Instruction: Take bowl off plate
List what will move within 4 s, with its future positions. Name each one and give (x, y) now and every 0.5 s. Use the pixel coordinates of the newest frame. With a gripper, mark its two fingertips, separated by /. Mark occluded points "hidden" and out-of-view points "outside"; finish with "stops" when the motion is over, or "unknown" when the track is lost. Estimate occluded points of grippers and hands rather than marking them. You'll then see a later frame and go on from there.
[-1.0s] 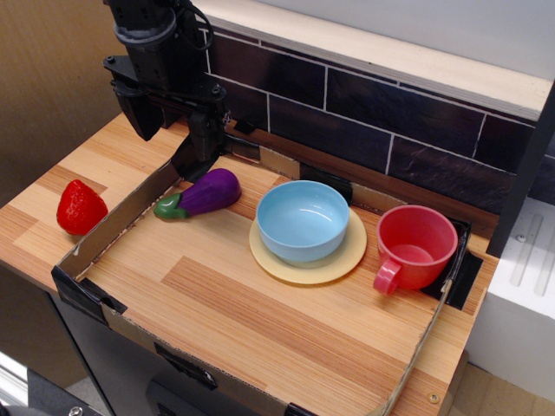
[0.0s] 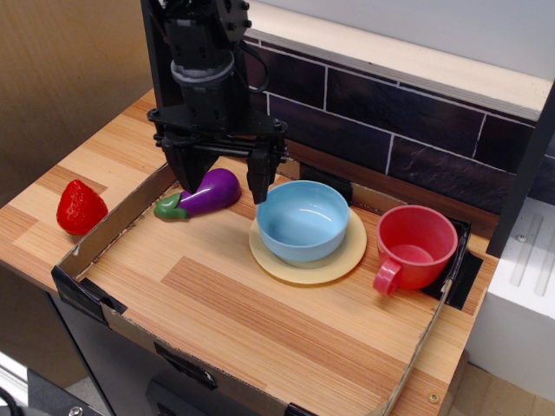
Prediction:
light blue bowl: (303, 221) (303, 221) (303, 221) (305, 223) (306, 211) (269, 248) (222, 266) (199, 270) (192, 277)
black robot gripper: (192, 192)/(259, 203) (229, 212)/(296, 225) (234, 224)/(302, 237) (247, 227)/(282, 233) (253, 214)/(268, 217) (213, 244)/(227, 251) (168, 260)/(183, 267) (140, 254)/(165, 265) (122, 244)/(165, 263)

